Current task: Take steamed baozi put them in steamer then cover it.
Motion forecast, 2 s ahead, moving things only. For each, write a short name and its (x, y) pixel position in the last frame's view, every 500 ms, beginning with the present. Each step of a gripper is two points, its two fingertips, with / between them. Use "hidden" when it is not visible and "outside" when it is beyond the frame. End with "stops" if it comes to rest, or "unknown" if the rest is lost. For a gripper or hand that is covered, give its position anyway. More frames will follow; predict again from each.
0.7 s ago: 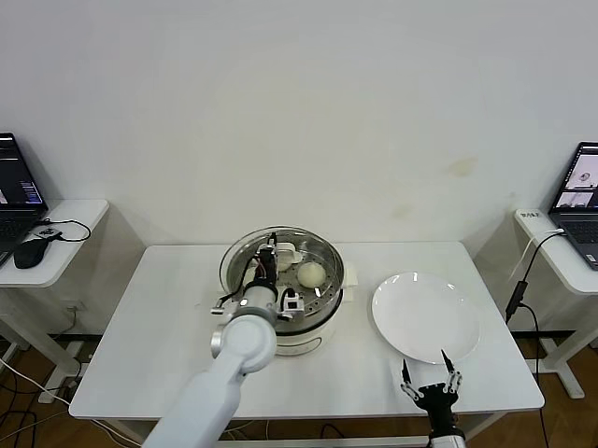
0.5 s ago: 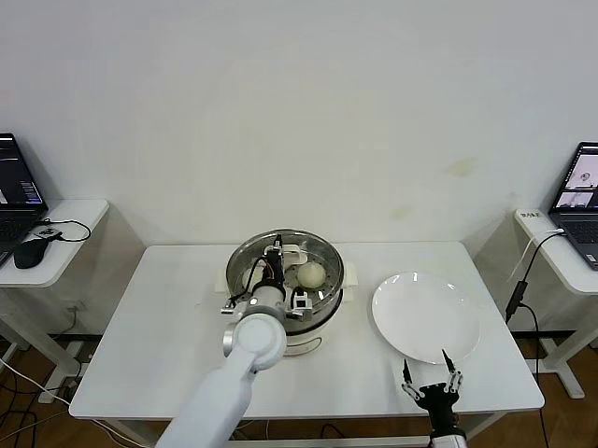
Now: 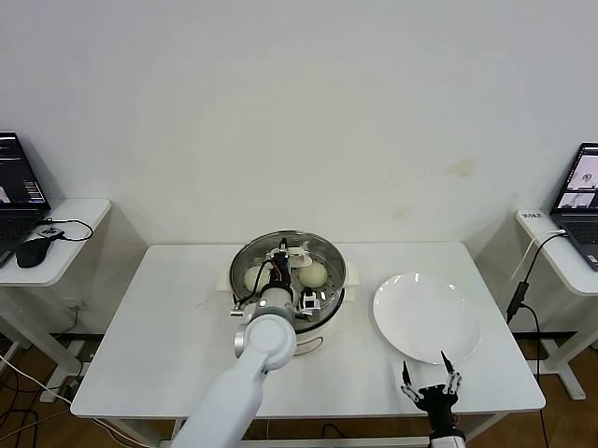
robot's left gripper: (287, 238)/(287, 240) (291, 235)/(293, 247) (274, 239)/(281, 268) (205, 266)/(232, 295) (161, 315)/(205, 328)
robot's right gripper: (443, 353)/(406, 361) (441, 355)/(404, 363) (440, 359)/(403, 369) (441, 361)/(404, 371) (447, 367)/(409, 377)

